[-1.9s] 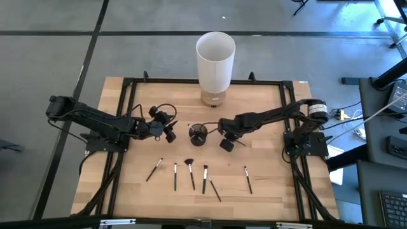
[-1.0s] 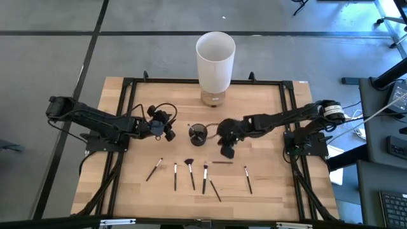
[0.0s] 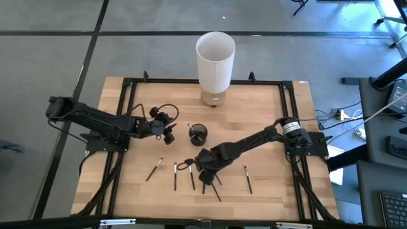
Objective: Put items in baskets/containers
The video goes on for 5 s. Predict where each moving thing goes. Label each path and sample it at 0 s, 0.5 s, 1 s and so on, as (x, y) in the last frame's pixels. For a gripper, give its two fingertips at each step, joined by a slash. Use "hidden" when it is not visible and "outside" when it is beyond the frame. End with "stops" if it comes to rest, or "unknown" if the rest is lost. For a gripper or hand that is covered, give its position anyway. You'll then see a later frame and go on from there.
slim black makeup brush: (214, 172) (214, 172) (214, 173) (214, 174) (216, 173) (222, 172) (228, 170) (226, 166) (210, 153) (190, 142) hidden
robot's right gripper: (209, 171)/(211, 167) (215, 163)/(217, 160) (210, 163)/(212, 160) (212, 166)/(215, 163) (210, 167)/(212, 163) (209, 169)/(212, 166) (224, 166)/(224, 165) (224, 165)/(224, 165) (212, 142)/(213, 141) (190, 121)/(191, 121) (191, 125)/(191, 124)

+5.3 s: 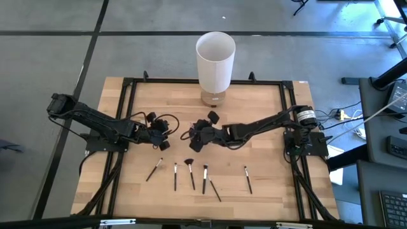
black and silver makeup brush: (248, 180) (248, 180) (248, 180) (248, 180) (249, 180) (239, 170) (213, 142) (196, 125) (196, 129) stops
robot's left gripper: (169, 125)/(172, 130) (169, 125)/(172, 130) (170, 125)/(173, 130) (172, 125)/(174, 130) (172, 125)/(174, 130) (172, 125)/(174, 130) (172, 125)/(174, 130) (171, 126)/(174, 131) (171, 125)/(174, 130) (161, 124)/(164, 129) (157, 124)/(159, 128)
robot's right gripper: (191, 127)/(193, 123) (220, 143)/(224, 139) (242, 173)/(247, 170) (246, 177)/(251, 173) (247, 179)/(249, 178) (229, 168)/(230, 167) (190, 130)/(190, 129) (193, 125)/(194, 124) (191, 126)/(195, 122) (208, 114)/(211, 110) (208, 114)/(211, 110)

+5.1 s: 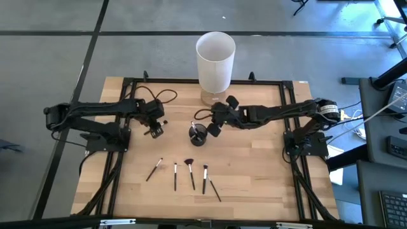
round-tipped makeup brush: (156, 128) (156, 128) (156, 127) (168, 123) (183, 118) (198, 117) (203, 122) (202, 128) (202, 133) stops
robot's left gripper: (157, 123)/(160, 128) (155, 122)/(158, 126) (155, 125)/(157, 129) (159, 123)/(160, 124) (183, 109)/(184, 111) (202, 114)/(203, 116) (205, 121)/(206, 123) (204, 122)/(206, 125) (200, 121)/(203, 128) (172, 148)/(174, 153) (157, 160)/(161, 163)
robot's right gripper: (210, 114)/(213, 110) (219, 109)/(223, 104) (228, 102)/(231, 98) (227, 101)/(230, 97) (227, 101)/(230, 97) (228, 100)/(231, 96) (228, 101)/(232, 97) (228, 101)/(232, 97) (229, 101)/(232, 97) stops

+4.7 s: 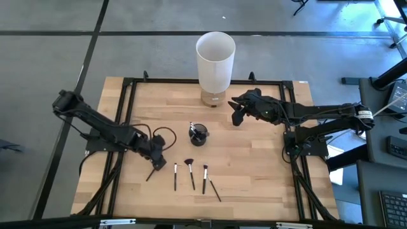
small eyeshadow brush: (155, 169) (155, 169) (152, 165) hidden (188, 128) (195, 121) (200, 122) (202, 126) (201, 129) stops
robot's left gripper: (160, 157)/(163, 161) (155, 162)/(158, 166) (155, 161)/(155, 162) (163, 152)/(164, 153) (187, 130)/(188, 131) (197, 115)/(198, 116) (204, 116)/(205, 117) (205, 120)/(206, 121) (205, 120)/(207, 124) (199, 127)/(200, 134) (177, 151)/(180, 156)

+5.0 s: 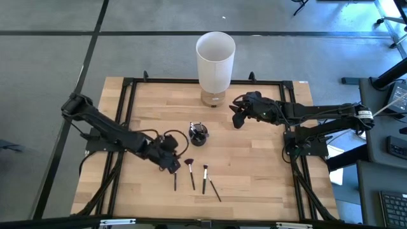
small flat makeup brush: (176, 177) (176, 177) (173, 176) (167, 174) (164, 174) hidden hidden hidden hidden hidden hidden
robot's left gripper: (177, 151)/(180, 156) (170, 171)/(176, 174) (172, 169)/(177, 172) (166, 170)/(167, 171) (176, 162)/(176, 163) (186, 122)/(187, 122) (210, 118)/(211, 119) (206, 117)/(207, 118) (200, 116)/(201, 117) (200, 117)/(202, 119) (201, 120)/(205, 124)
robot's right gripper: (229, 106)/(233, 102) (228, 99)/(232, 96) (230, 94)/(234, 91) (229, 97)/(232, 94) stops

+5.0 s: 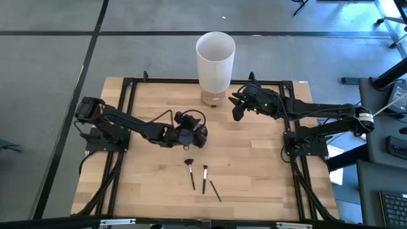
robot's left gripper: (201, 120)/(205, 124) (190, 147)/(192, 152) (185, 159)/(189, 162) (189, 171)/(194, 172) (183, 168)/(188, 169) (191, 169)/(194, 171) (202, 177)/(204, 180) (202, 172)/(205, 174) (200, 173)/(206, 176) (197, 175)/(202, 178) (197, 174)/(198, 175)
robot's right gripper: (229, 97)/(232, 94) (229, 98)/(232, 95) (230, 99)/(233, 96) (235, 111)/(238, 108) (234, 118)/(236, 114) (234, 120)/(236, 116) (240, 118)/(243, 114) (242, 122)/(245, 118) stops

